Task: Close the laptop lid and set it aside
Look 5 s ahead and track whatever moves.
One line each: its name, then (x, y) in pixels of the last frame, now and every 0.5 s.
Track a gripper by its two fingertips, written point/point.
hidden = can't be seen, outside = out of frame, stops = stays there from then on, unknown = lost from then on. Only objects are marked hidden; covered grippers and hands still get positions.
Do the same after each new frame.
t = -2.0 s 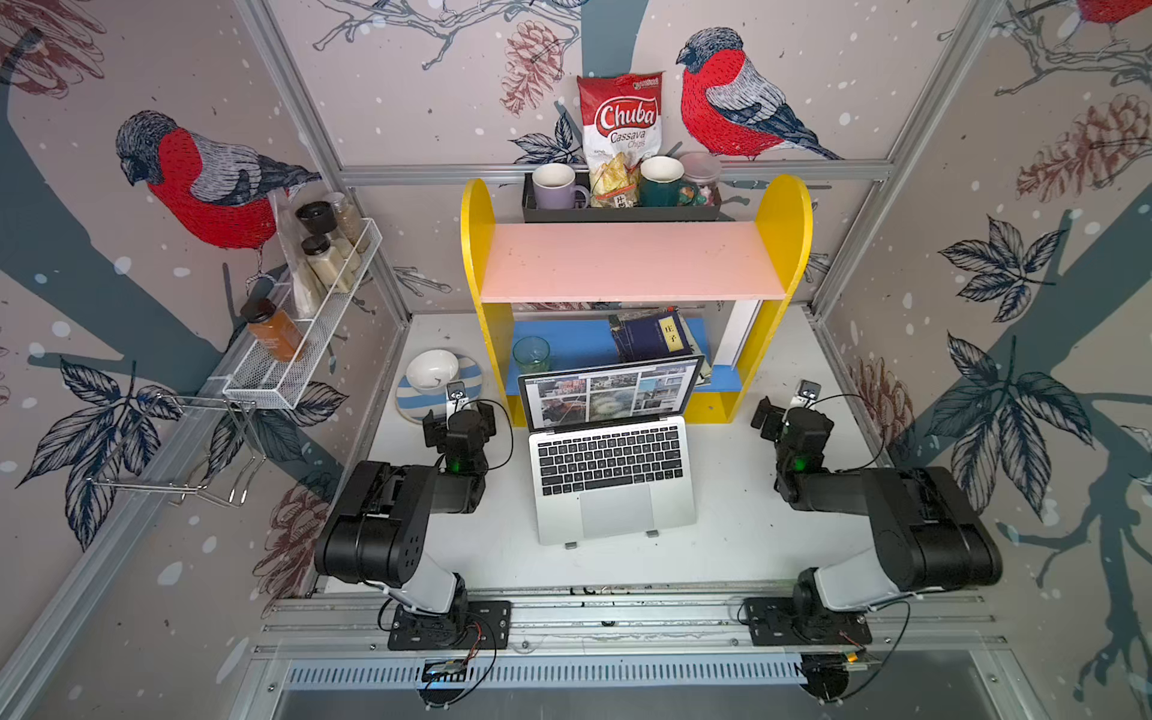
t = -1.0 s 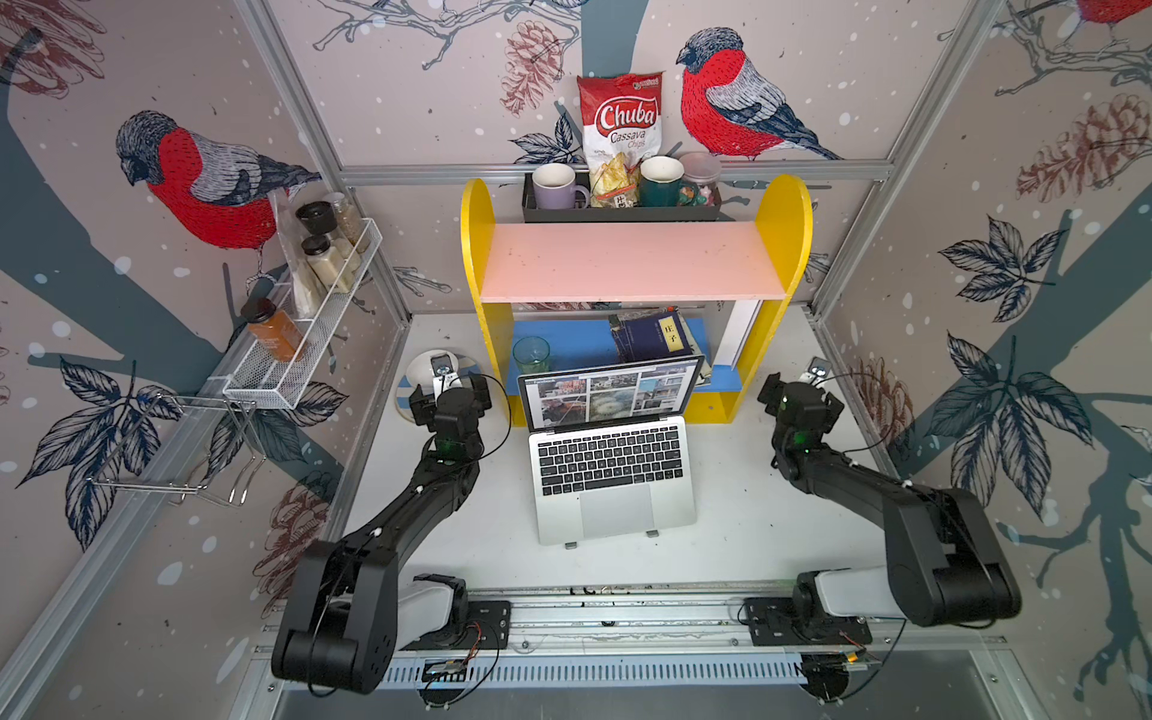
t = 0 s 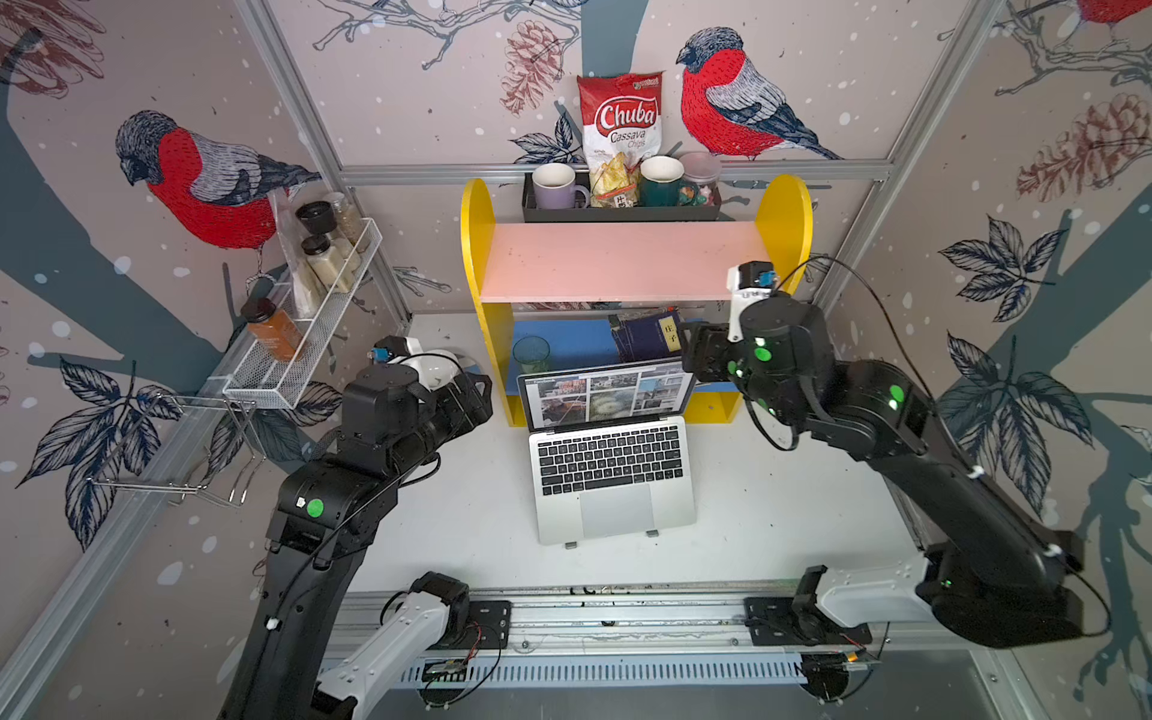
silver laptop: (610, 450) (610, 450) (610, 450) (610, 452) (610, 455) (610, 458) (610, 464) (611, 471) stops
robot's left gripper: (448, 399)/(489, 380) (462, 386)/(498, 368) (522, 346)/(561, 342) (528, 350)/(567, 349) (526, 362)/(565, 362) (520, 372)/(559, 370) (517, 376)/(556, 374) (513, 378)/(553, 375) (511, 382)/(552, 379) (514, 392)/(554, 388) (516, 410)/(555, 407)
robot's right gripper: (682, 328)/(722, 329) (621, 320)/(640, 316) (627, 330)/(642, 327) (632, 350)/(646, 347) (629, 356)/(642, 353) (627, 365)/(641, 362) (629, 379)/(642, 376) (629, 398)/(640, 395) (625, 426)/(636, 423) (624, 454)/(644, 447) (621, 477)/(651, 465)

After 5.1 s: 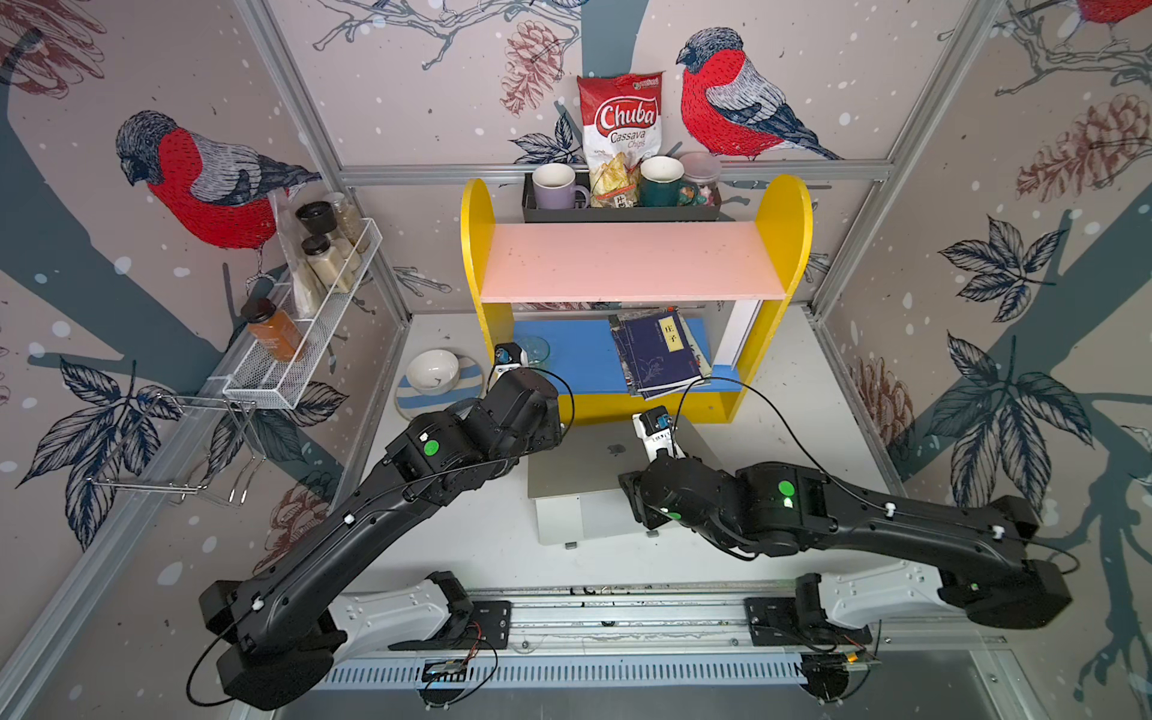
robot's left gripper: (516, 412)/(555, 409) (516, 418)/(555, 415) (514, 423)/(552, 420) (517, 432)/(556, 428) (521, 456)/(558, 452) (534, 483)/(570, 479) (537, 490)/(572, 486) (541, 495)/(575, 490) (543, 499)/(577, 495) stops
robot's right gripper: (621, 480)/(652, 467) (615, 493)/(652, 477) (610, 507)/(649, 490) (612, 515)/(653, 497) (613, 515)/(655, 498) (612, 513)/(659, 496) (621, 514)/(668, 499) stops

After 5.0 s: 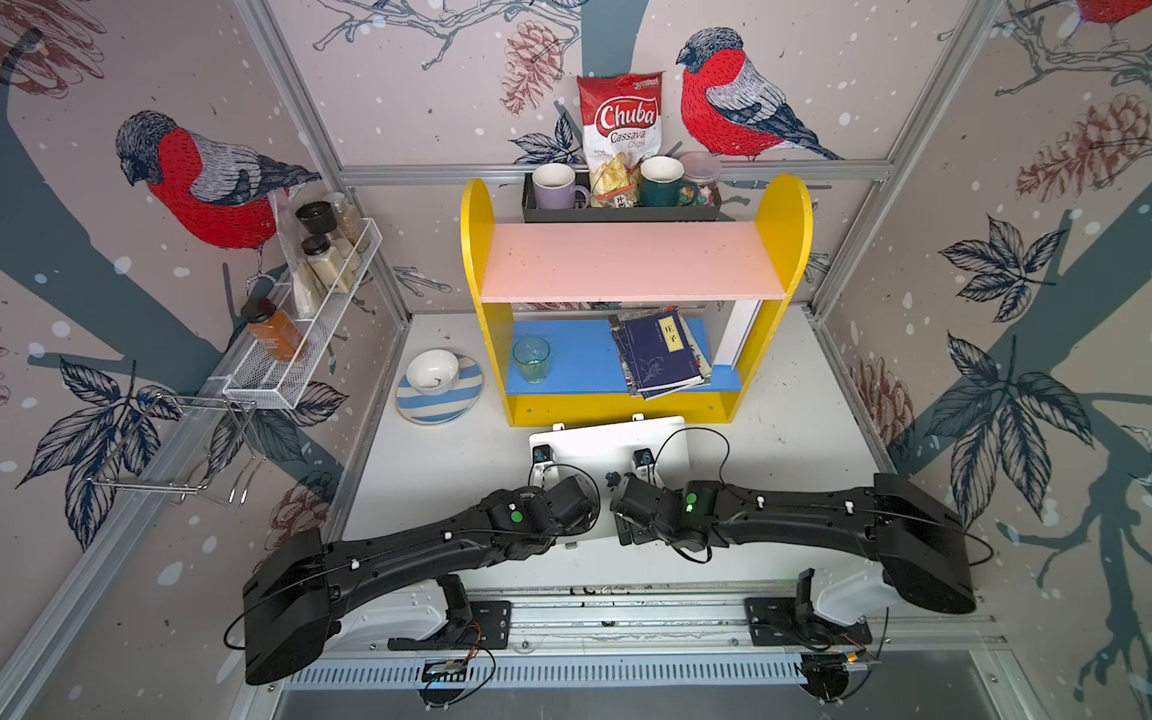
robot's left gripper: (547, 507)/(581, 502) (548, 510)/(582, 505) (546, 487)/(580, 482) (526, 497)/(561, 497) (536, 488)/(560, 490) (553, 470)/(582, 477) (530, 474)/(566, 482) (524, 482)/(553, 485) (527, 484)/(554, 483) (534, 483)/(560, 481) (544, 474)/(566, 473)
robot's right gripper: (621, 517)/(666, 506) (621, 517)/(666, 506) (629, 504)/(675, 493) (699, 466)/(734, 468) (696, 456)/(714, 461) (692, 453)/(707, 456) (694, 441)/(709, 444) (689, 453)/(700, 457) (679, 462)/(688, 463) stops

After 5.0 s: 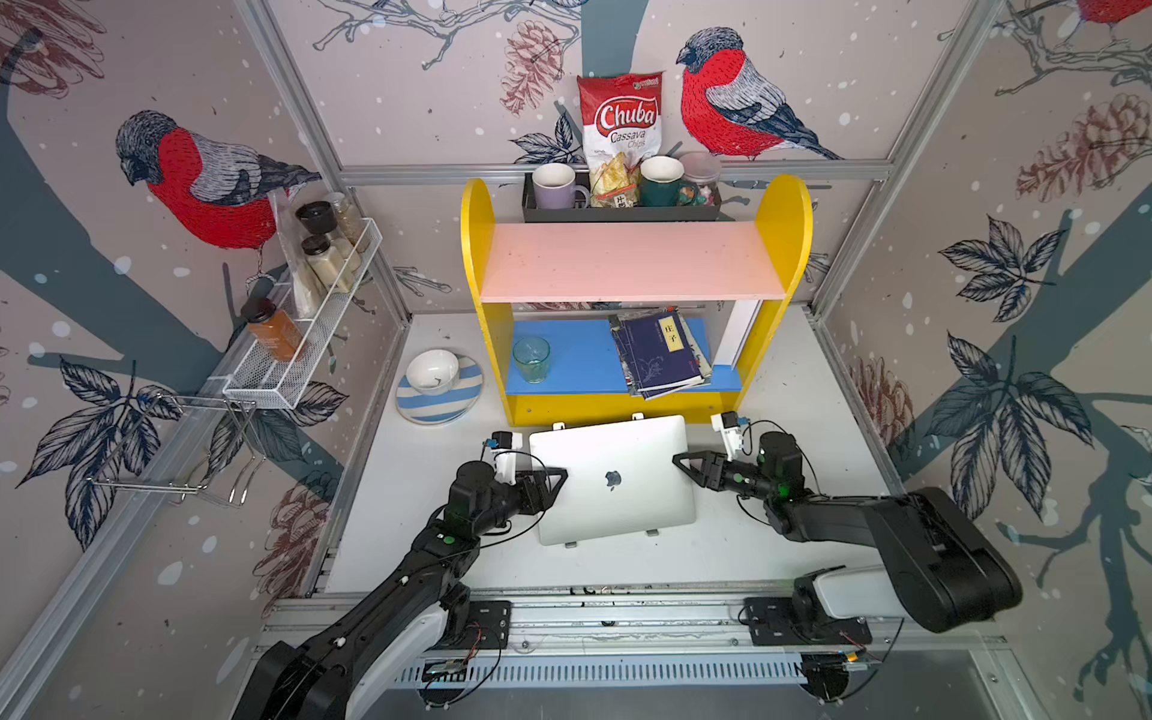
silver laptop: (614, 479) (613, 478) (608, 476) (604, 473) (603, 472) (615, 457) (621, 451) (631, 450) (635, 448) (637, 436) (636, 420)
robot's left gripper: (544, 474)/(566, 474) (545, 468)/(565, 467) (542, 465)/(560, 464) (538, 461)/(556, 458) (537, 454)/(553, 451) (554, 432)/(559, 430) (561, 420)/(563, 418) (566, 417)/(568, 416) (567, 409)/(568, 408) (565, 394)/(566, 393) (559, 376)/(559, 374)
robot's right gripper: (675, 459)/(681, 460) (672, 454)/(677, 454) (671, 449)/(675, 448) (667, 446)/(671, 445) (665, 444)/(669, 444) (671, 435)/(675, 436) (676, 424)/(683, 427) (682, 434)/(687, 435) (693, 443)/(694, 442) (702, 449)/(701, 448) (712, 442)/(710, 442)

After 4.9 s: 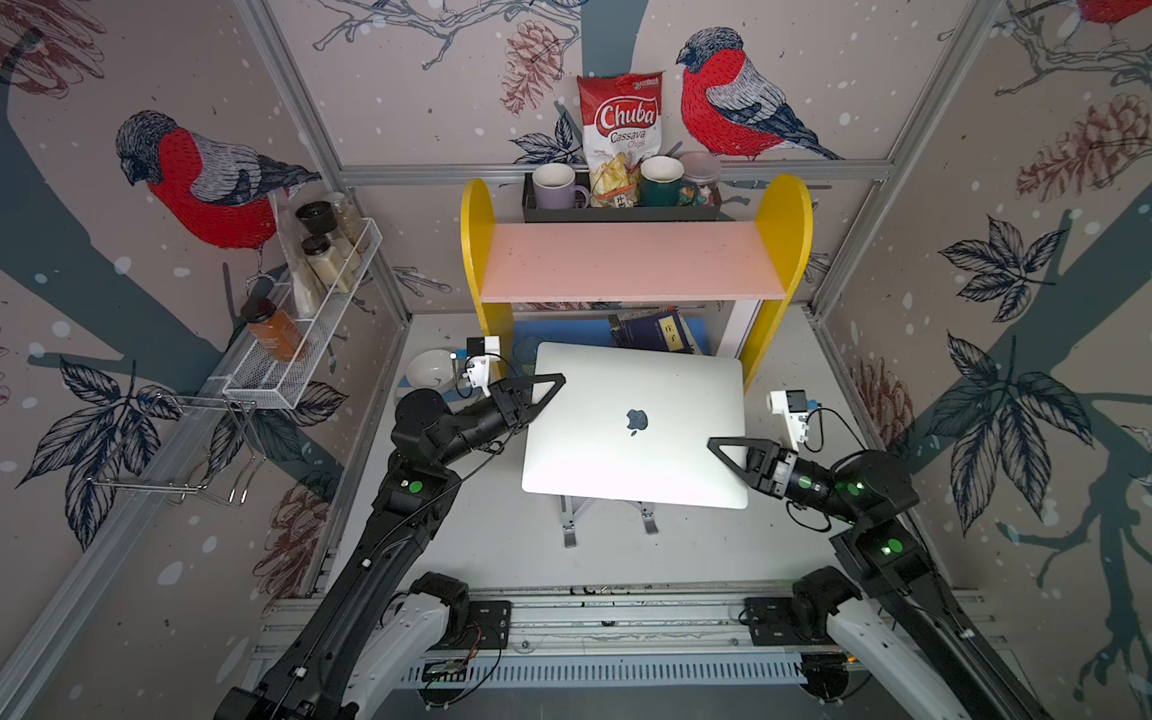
silver laptop: (635, 423) (637, 401) (634, 355) (644, 337) (648, 320) (646, 306) (635, 302) (631, 296) (629, 294) stops
robot's left gripper: (559, 378)/(559, 376) (556, 355)/(556, 353) (546, 320)/(547, 317) (537, 305)/(540, 293) (539, 305)/(544, 287) (507, 318)/(525, 306) (519, 365)/(549, 364) (568, 372)/(596, 377) (643, 380)/(672, 391) (657, 365)/(688, 375) (640, 368)/(685, 378)
robot's right gripper: (711, 443)/(708, 442) (716, 423)/(714, 423) (713, 363)/(712, 366) (723, 338)/(722, 342) (725, 327)/(723, 332) (717, 314)/(715, 319) (708, 312)/(706, 318) (702, 304)/(700, 310) (698, 303)/(697, 309) stops

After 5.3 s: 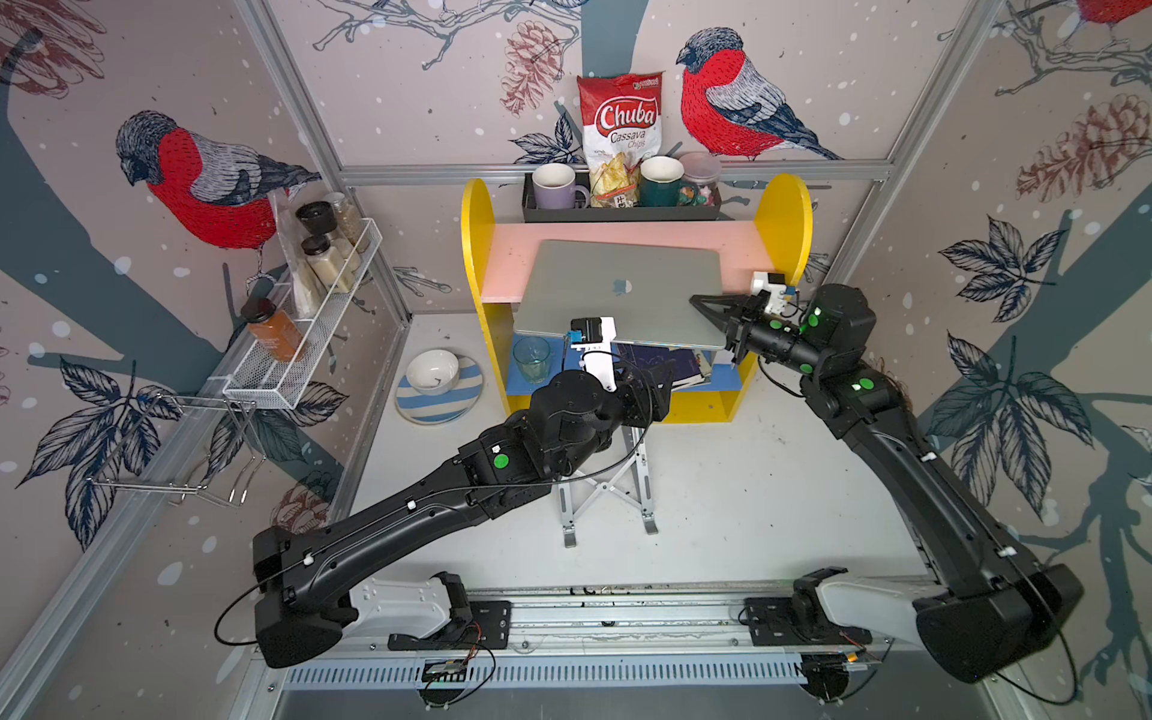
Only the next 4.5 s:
silver laptop: (621, 290) (622, 289) (622, 286) (622, 281) (625, 274) (628, 268) (632, 265) stops
robot's left gripper: (633, 364)/(674, 365) (645, 346)/(674, 338) (659, 338)/(681, 331) (668, 332)/(684, 325) (673, 320)/(684, 314) (679, 310)/(689, 305) (690, 310)/(700, 305) (698, 303)/(708, 298) (691, 297)/(700, 291) (670, 308)/(702, 285)
robot's right gripper: (693, 300)/(692, 306) (692, 300)/(691, 305) (692, 300)/(691, 305) (688, 296)/(687, 302) (692, 286)/(690, 302) (700, 276)/(695, 319) (728, 291)/(724, 333) (756, 309)/(753, 348) (772, 319)/(768, 359) (777, 320)/(773, 360)

